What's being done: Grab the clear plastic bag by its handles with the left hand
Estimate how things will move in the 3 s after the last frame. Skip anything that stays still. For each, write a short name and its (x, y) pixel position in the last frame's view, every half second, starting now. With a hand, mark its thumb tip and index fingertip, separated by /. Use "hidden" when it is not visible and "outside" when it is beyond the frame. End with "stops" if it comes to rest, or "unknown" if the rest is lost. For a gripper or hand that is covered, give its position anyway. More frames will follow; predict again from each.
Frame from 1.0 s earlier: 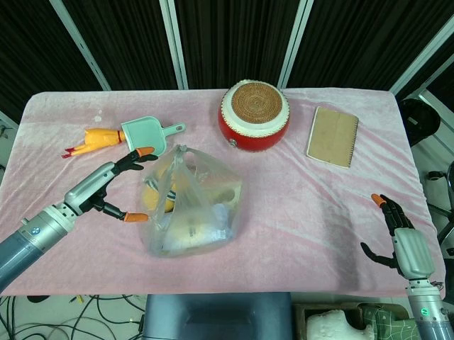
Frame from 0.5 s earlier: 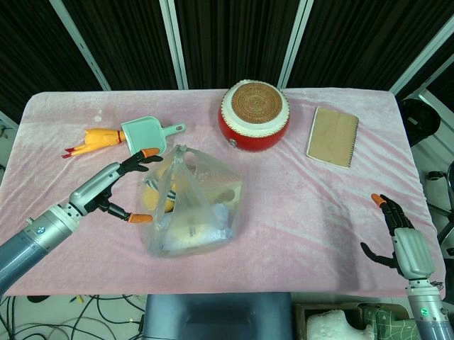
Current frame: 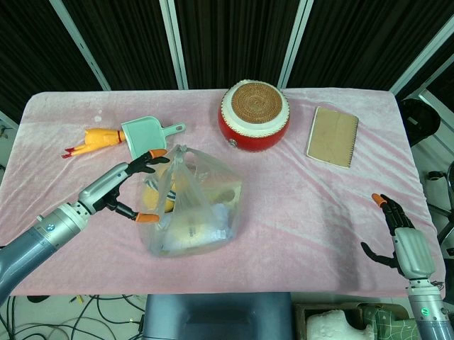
clear plastic bag with items: (192, 204) (192, 204) (193, 205) (196, 206) (225, 197) (237, 189) (226, 183)
left robot hand: (159, 218)/(167, 151) (183, 220)/(194, 157) (209, 222)/(221, 162) (231, 220)/(243, 165) (245, 203)/(249, 159) (246, 178)/(215, 167) (262, 176)/(223, 166)

